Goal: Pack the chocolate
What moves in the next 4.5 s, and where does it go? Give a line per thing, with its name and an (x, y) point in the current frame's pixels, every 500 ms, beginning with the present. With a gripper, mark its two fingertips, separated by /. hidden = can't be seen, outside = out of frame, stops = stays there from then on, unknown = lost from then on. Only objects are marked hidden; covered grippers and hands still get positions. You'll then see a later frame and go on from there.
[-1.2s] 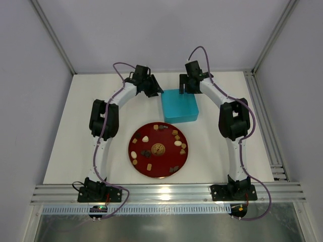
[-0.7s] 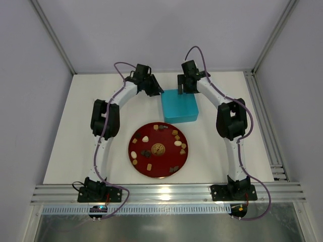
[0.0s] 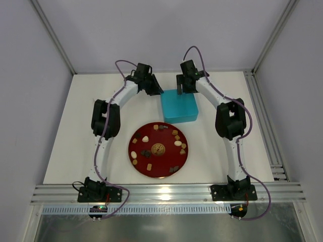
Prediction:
robot's left gripper: (160, 94)/(162, 93) (158, 97)/(160, 96) (157, 97)/(160, 96) (157, 97)/(160, 96) (157, 98)/(160, 96) (157, 99)/(160, 98) (156, 100)/(160, 99) (148, 106)/(155, 104) (139, 97)/(148, 94) (125, 107)/(136, 105)
robot's right gripper: (181, 94)/(194, 92) (178, 95)/(191, 93) (184, 104)/(197, 104) (190, 109)/(198, 111) (193, 108)/(198, 109) (195, 110)/(199, 111) (195, 110)/(199, 111) (198, 113)/(207, 115) (205, 90)/(217, 93) (211, 101)/(223, 103)

